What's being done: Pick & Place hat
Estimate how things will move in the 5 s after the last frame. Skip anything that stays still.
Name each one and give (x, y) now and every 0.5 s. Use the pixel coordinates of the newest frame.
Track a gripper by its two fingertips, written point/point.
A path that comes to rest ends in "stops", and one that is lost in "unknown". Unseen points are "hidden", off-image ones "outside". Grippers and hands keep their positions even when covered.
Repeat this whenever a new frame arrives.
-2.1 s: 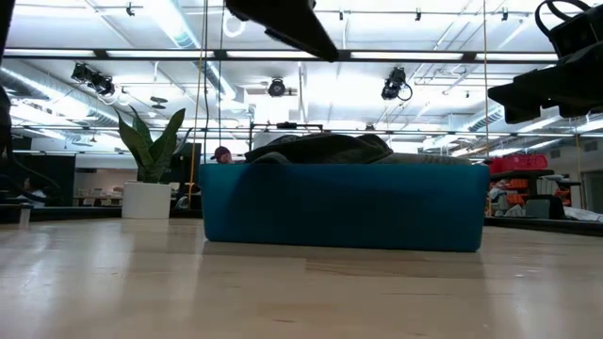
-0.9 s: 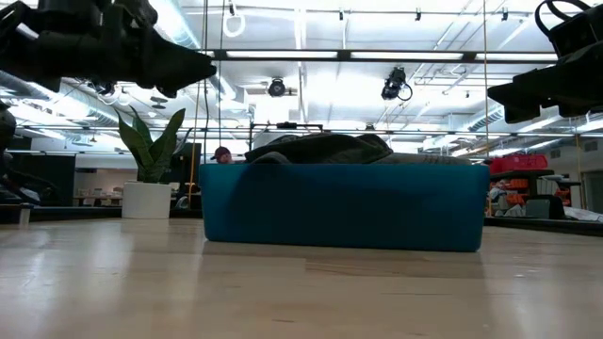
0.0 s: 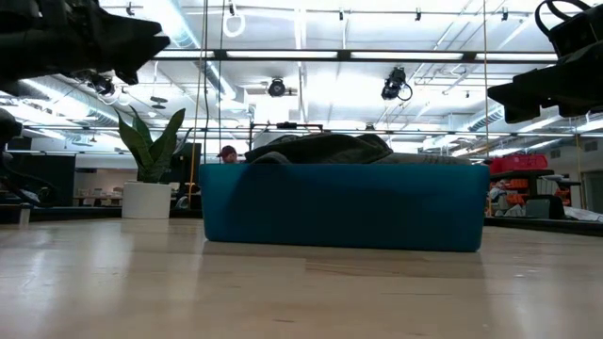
left gripper: (170, 41)/(161, 26) (171, 62)/(164, 48) (172, 75)/(165, 64) (173, 88)/(166, 79) stops

